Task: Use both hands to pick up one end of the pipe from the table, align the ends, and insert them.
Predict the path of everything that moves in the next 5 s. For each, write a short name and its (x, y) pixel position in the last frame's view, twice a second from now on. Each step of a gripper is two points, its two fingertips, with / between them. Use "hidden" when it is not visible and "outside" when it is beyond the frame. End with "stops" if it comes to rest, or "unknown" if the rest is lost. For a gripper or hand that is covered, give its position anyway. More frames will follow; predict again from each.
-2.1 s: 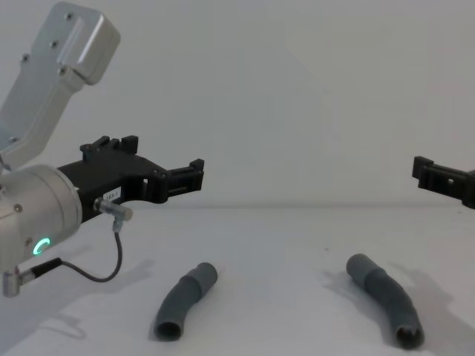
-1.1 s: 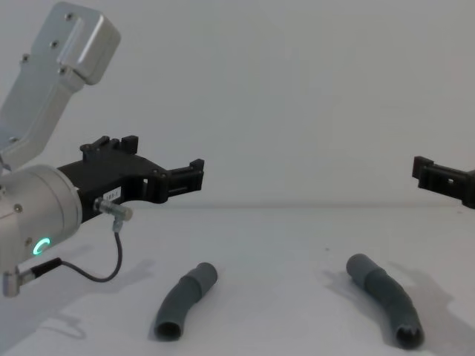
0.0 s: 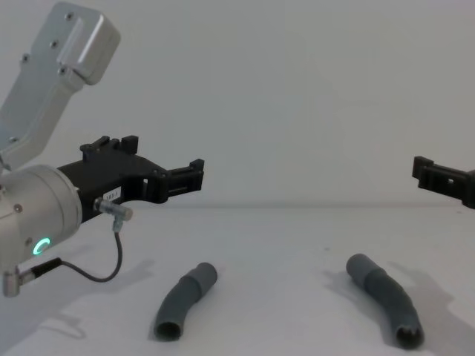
robot's left gripper: (137, 142)/(199, 166) (137, 142)/(199, 166) (137, 142)/(199, 166) (137, 142)/(199, 166) (136, 142)/(198, 165) (129, 130)/(194, 143) (147, 152)/(211, 167) (171, 188)/(234, 209) (158, 223)/(222, 245) (142, 245)/(209, 267) (140, 255)/(207, 276)

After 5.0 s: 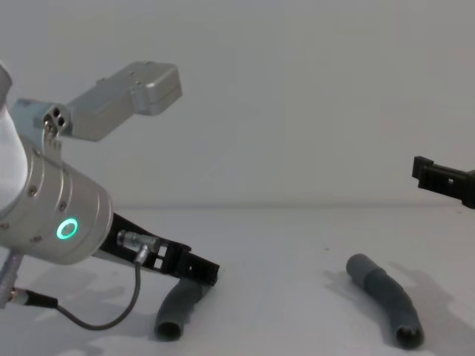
gray pipe with white connector: (184, 297) (184, 297) (184, 297) (184, 297) (182, 297) (178, 296) (175, 294) (183, 283) (213, 242) (239, 185) (231, 144)
robot's left gripper: (140, 255)/(207, 276) (151, 274)/(218, 295) (148, 280)/(213, 303) (144, 281)/(209, 303) (147, 283)/(203, 301) (161, 288)/(187, 296) (164, 288)/(183, 295) (169, 284)/(188, 291) (203, 243)/(221, 250) (235, 182)/(251, 190) (228, 138)/(242, 149)

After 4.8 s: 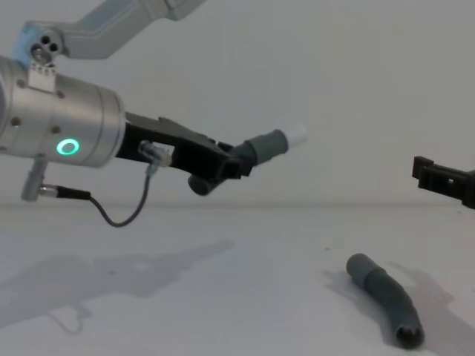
gray pipe with white connector: (240, 157) (216, 124) (193, 113) (202, 113) (209, 120) (206, 123) (206, 128) (208, 135) (211, 142) stops
robot's left gripper: (235, 155)/(250, 165) (208, 120)/(221, 132) (184, 108)/(197, 123) (198, 105)/(209, 122) (206, 113)/(214, 132) (202, 114)/(209, 134) (204, 124)/(211, 145) (206, 133)/(212, 154) stops
robot's right gripper: (417, 163)/outside (417, 163)/outside (417, 163)/outside (417, 163)/outside (417, 163)/outside (417, 163)/outside (417, 163)/outside (417, 163)/outside (417, 163)/outside (412, 161)/outside (384, 157)/(446, 149)

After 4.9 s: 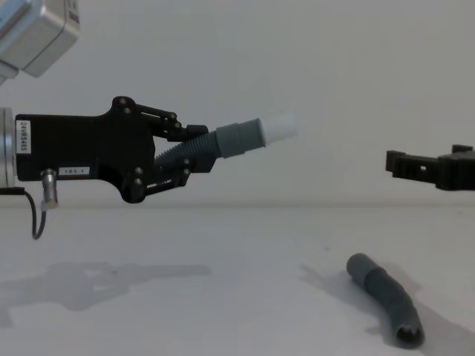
robot's right gripper: (391, 158)/(454, 149) (362, 166)/(421, 156) (351, 196)/(408, 185) (350, 223)/(407, 208) (345, 250)/(400, 229) (347, 269)/(402, 250) (353, 282)/(408, 263) (352, 288)/(406, 267) (352, 290)/(402, 268) (363, 284)/(389, 273) (372, 281)/(384, 275)

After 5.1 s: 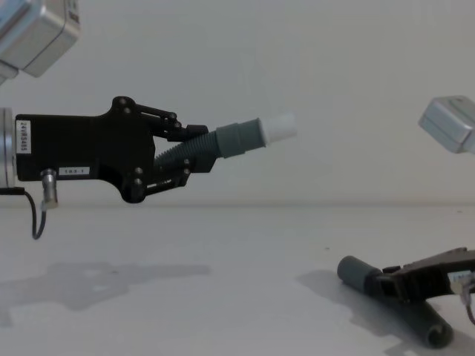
gray pipe with gray socket: (396, 297) (398, 294) (404, 254) (413, 211) (421, 172) (441, 148) (435, 138) (428, 127) (416, 120) (398, 116) (383, 116)
robot's right gripper: (372, 281)/(384, 275) (373, 276)/(385, 270) (377, 242)/(387, 235) (386, 199)/(394, 189) (400, 169)/(404, 155) (423, 153)/(421, 134) (430, 140)/(425, 121) (416, 130)/(411, 111) (397, 124)/(393, 106) (380, 121)/(376, 103) (364, 122)/(360, 105)

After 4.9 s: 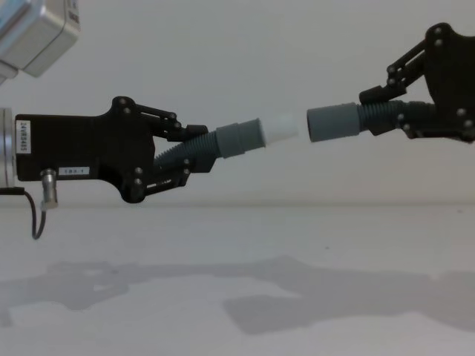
gray pipe with gray socket: (385, 116) (375, 118) (369, 117) (366, 117) (366, 113) (367, 111) (367, 111) (367, 108) (365, 108) (362, 113) (352, 114)
robot's right gripper: (367, 122)/(363, 105) (356, 124)/(352, 107) (350, 123)/(346, 106) (346, 122)/(342, 104) (347, 119)/(343, 101) (348, 116)/(344, 99) (348, 117)/(344, 99) (349, 111)/(346, 94) (348, 115)/(344, 98) (345, 120)/(340, 103) (334, 120)/(330, 103)

